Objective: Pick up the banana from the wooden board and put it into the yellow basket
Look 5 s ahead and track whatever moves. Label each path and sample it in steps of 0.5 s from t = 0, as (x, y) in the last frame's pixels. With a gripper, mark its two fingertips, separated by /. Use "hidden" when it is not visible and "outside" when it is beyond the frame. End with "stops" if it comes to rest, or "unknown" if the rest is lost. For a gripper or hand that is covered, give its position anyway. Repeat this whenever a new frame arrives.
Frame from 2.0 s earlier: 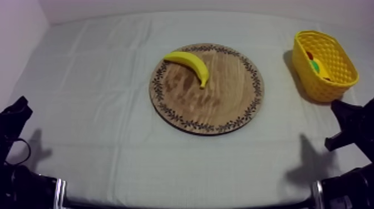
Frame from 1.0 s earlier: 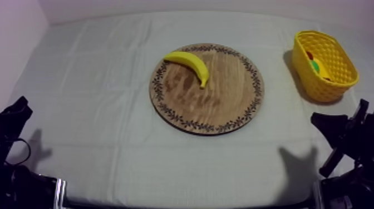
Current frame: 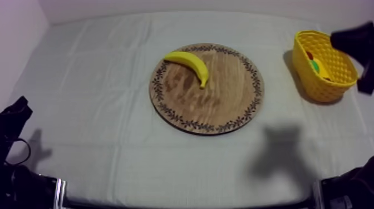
yellow banana: (191, 63) (191, 63) (191, 63) (191, 63) (191, 63) (191, 63) (191, 63) (191, 63) (191, 63) (191, 63) (192, 47)
robot's right gripper: (337, 41)/(337, 41) outside outside (199, 10)/(205, 3) (189, 23)/outside (186, 48)/(208, 20) (187, 71)/(206, 46) (175, 69)/(194, 45) (181, 68)/(197, 48) (186, 67)/(193, 58) (185, 48)/(193, 38)

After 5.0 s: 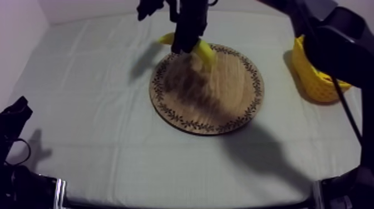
yellow banana: (192, 47) (204, 23) (230, 18) (295, 13) (333, 15) (334, 44) (326, 59) (324, 65) stops
robot's right gripper: (185, 48)/(193, 38) (194, 23)/(204, 13) (219, 18)/(231, 10) (279, 15)/(292, 11) (325, 18)/(336, 16) (324, 41)/(336, 40) (314, 58)/(339, 55) (314, 45)/(342, 41) (336, 37)/(357, 36) (360, 56)/(363, 56) (355, 84)/(356, 84)

